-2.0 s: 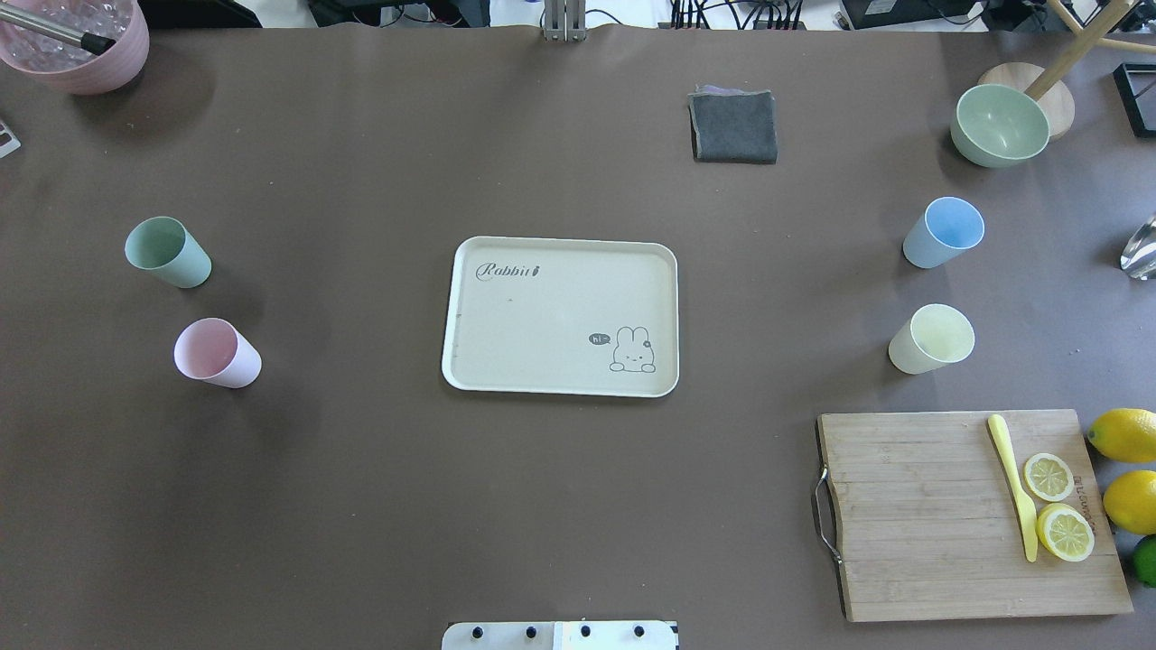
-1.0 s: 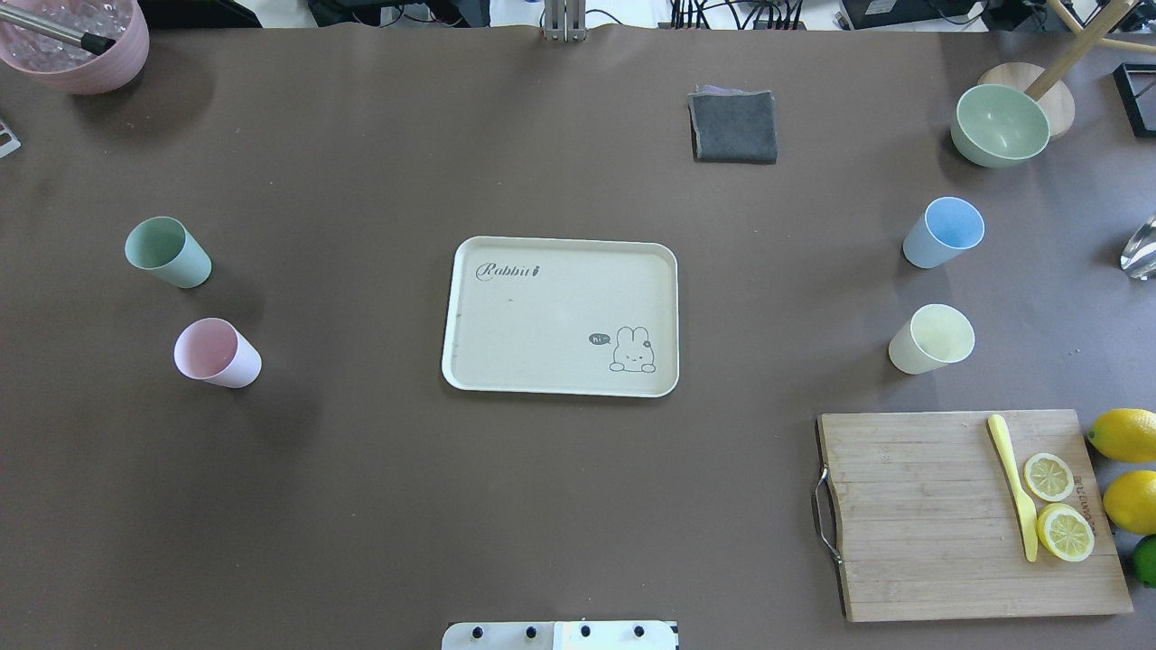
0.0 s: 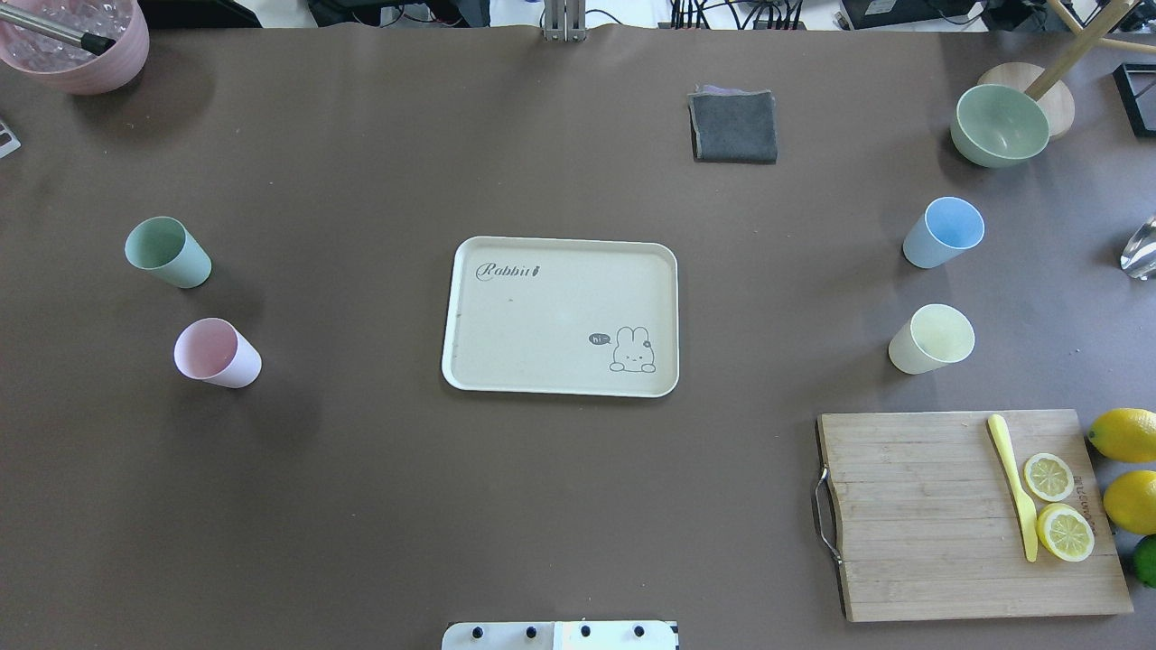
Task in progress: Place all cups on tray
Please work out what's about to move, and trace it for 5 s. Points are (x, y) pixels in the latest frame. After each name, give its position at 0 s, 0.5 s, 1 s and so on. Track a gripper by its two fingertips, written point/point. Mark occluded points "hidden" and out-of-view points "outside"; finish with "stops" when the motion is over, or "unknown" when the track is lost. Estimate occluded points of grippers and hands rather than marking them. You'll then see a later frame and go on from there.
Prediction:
green cup: (168, 251) (168, 251) (168, 251) (171, 250) (176, 247) (182, 244) (273, 243) (372, 241) (468, 243) (484, 251) (483, 251)
robot's left gripper: outside outside outside/(49, 199) (82, 217)/(138, 224) (118, 232)/(159, 239) (153, 237)/(155, 238) (233, 202)/(234, 202) (385, 225)/(387, 225) (450, 243)/(451, 243) (459, 245)/(461, 245) (437, 222)/(471, 223)
robot's right gripper: outside outside (1059, 215)/(1127, 206) (1015, 225)/(1084, 218) (1014, 226)/(1082, 220) (1014, 226)/(1082, 220) (1017, 233)/(1085, 227) (1018, 235)/(1084, 229) (1017, 234)/(1083, 228) (1015, 231)/(1081, 227) (999, 232)/(1066, 233)

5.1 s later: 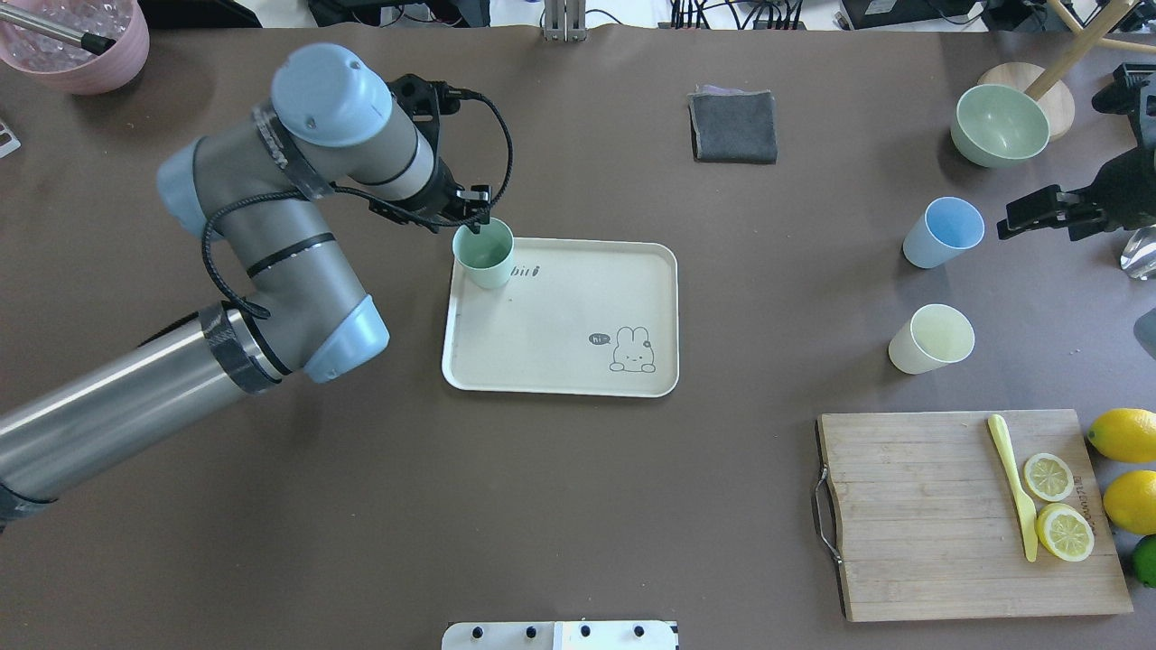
pale yellow cup: (932, 339) (931, 339) (929, 339) (913, 335) (826, 308) (745, 316) (665, 356) (651, 358) stops
robot's left gripper: (422, 210)/(464, 211) (304, 142)/(370, 147) (292, 136)/(357, 142) (277, 126)/(343, 131) (183, 98)/(248, 109) (145, 94)/(210, 108) (144, 95)/(209, 109) (146, 98)/(211, 112) (150, 103)/(215, 116) (154, 166)/(219, 176) (145, 285)/(208, 292)
robot's right gripper: (989, 235)/(1057, 238) (939, 302)/(1003, 304) (948, 338)/(998, 338) (947, 333)/(949, 333) (862, 300)/(865, 300) (740, 329)/(742, 330) (692, 357)/(694, 358) (654, 343)/(682, 348) (656, 321)/(693, 328) (716, 242)/(787, 253) (917, 169)/(991, 165)

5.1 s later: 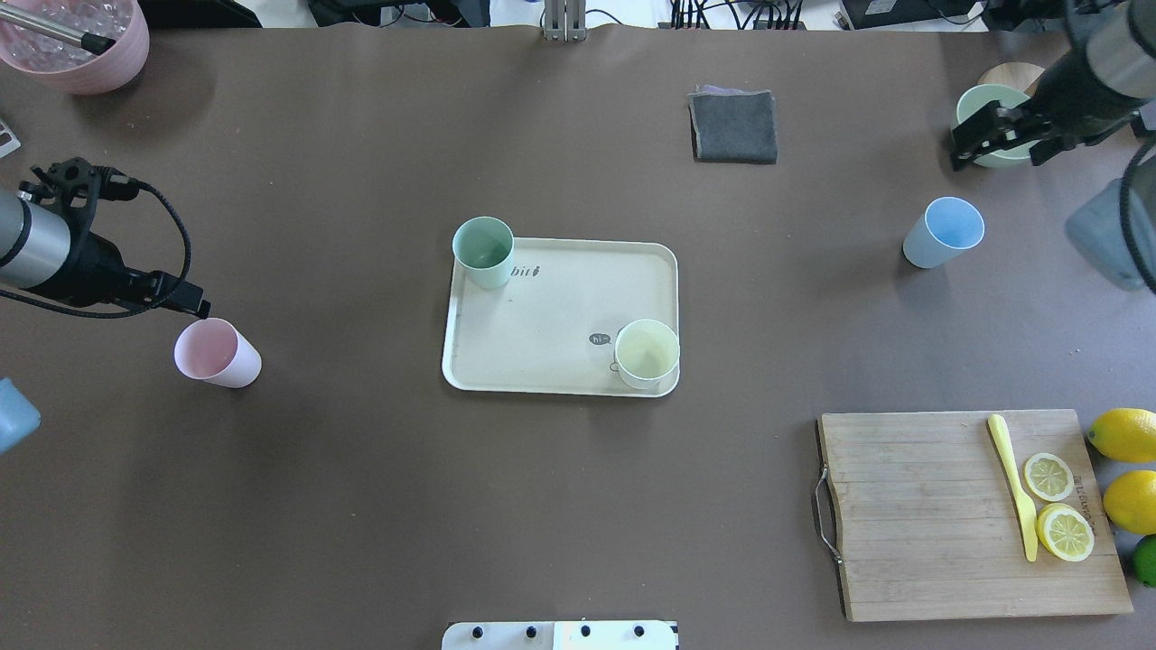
pink cup: (217, 354) (217, 354) (261, 336) (332, 331) (403, 334) (473, 337) stops
blue cup: (943, 233) (943, 233) (943, 233) (943, 233) (943, 233) (943, 233) (943, 233) (941, 236) (903, 228) (796, 214) (669, 242)
robot's left gripper: (142, 299)/(205, 307) (151, 348)/(197, 357) (222, 336)/(224, 337) (366, 321)/(368, 321) (450, 332)/(452, 332) (446, 327)/(476, 329) (347, 237)/(416, 240) (278, 196)/(347, 204) (274, 196)/(342, 204) (178, 163)/(244, 176) (27, 128)/(91, 149)
robot's right gripper: (951, 165)/(1025, 159) (1045, 170)/(1118, 159) (1060, 192)/(1131, 180) (1067, 212)/(1132, 199) (1065, 211)/(1129, 199) (1050, 201)/(1115, 192) (991, 216)/(1053, 213) (956, 243)/(995, 241) (940, 223)/(943, 223) (815, 214)/(818, 215) (690, 249)/(693, 250)

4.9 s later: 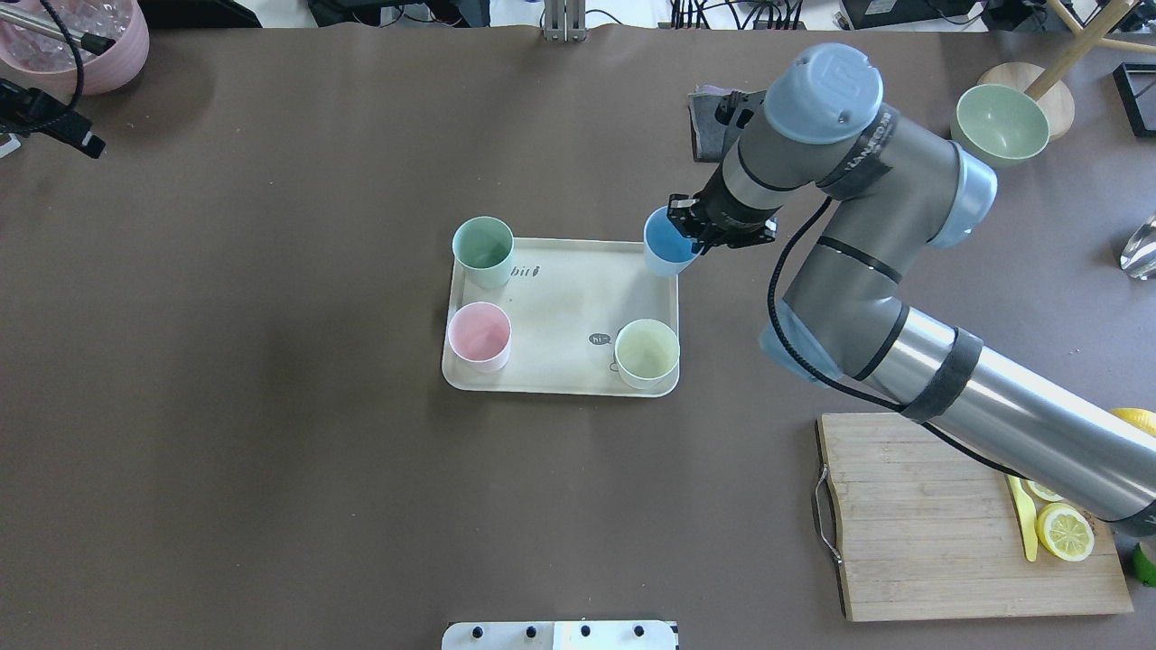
blue cup: (672, 240) (648, 255) stops
robot's left gripper: (39, 130)/(103, 150) (3, 129)/(67, 151) outside/(22, 155) outside outside outside outside outside outside stops
robot's right gripper: (701, 245)/(704, 246) (649, 253)/(678, 259) (681, 210)/(748, 221) (888, 169)/(957, 163) (1110, 177)/outside outside outside outside outside stops

